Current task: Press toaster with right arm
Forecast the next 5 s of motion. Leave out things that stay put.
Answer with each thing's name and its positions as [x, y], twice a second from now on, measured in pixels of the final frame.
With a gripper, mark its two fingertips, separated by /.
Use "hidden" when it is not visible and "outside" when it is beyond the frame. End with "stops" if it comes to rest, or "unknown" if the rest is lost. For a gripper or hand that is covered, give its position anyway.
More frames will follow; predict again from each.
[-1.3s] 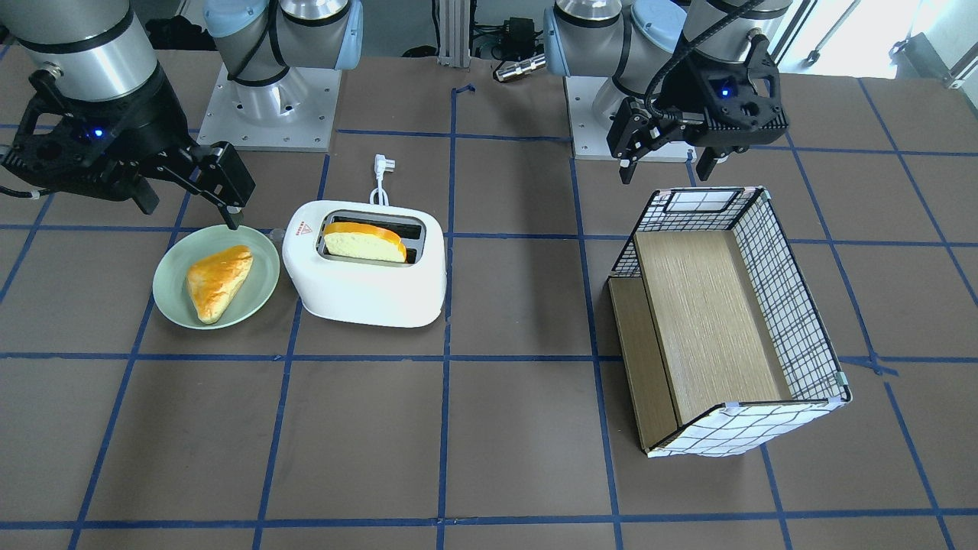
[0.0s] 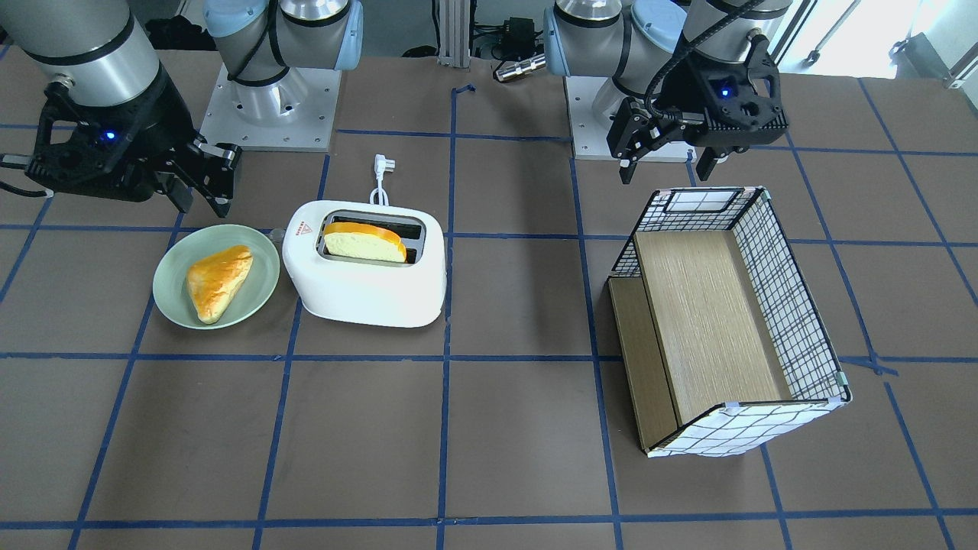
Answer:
robot's right gripper: [231, 212]/[186, 207] [228, 215]/[228, 215] [250, 230]/[250, 230] [263, 234]/[263, 234] [269, 227]/[269, 227] [276, 231]/[276, 231] [281, 229]/[281, 229] [283, 230]/[283, 230] [278, 232]/[277, 232] stops

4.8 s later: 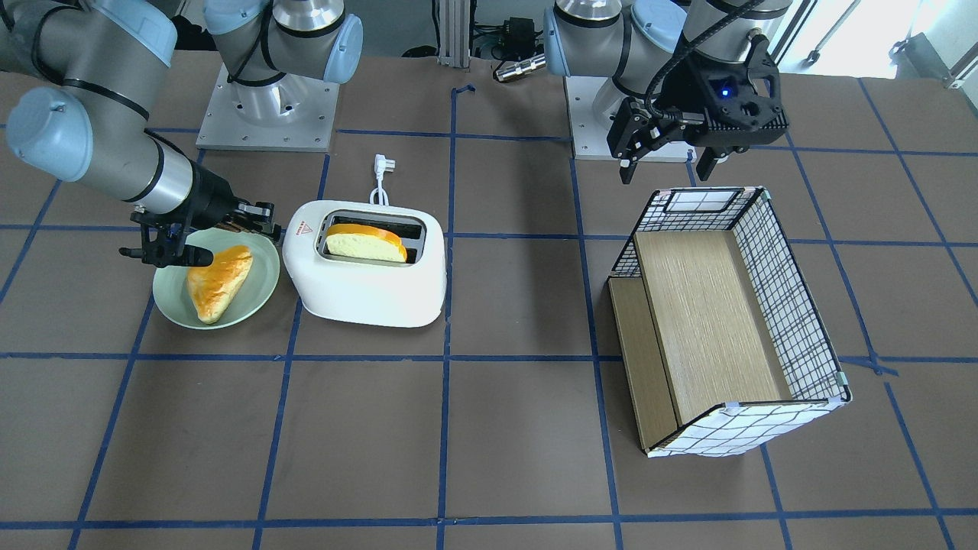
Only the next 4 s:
robot's right gripper: [279, 235]/[279, 235] [281, 240]/[280, 240] [286, 245]/[286, 245] [287, 247]/[287, 247] [277, 248]/[277, 248] [235, 229]/[235, 229] [210, 191]/[209, 191] [225, 185]/[222, 185] [231, 221]/[179, 216]

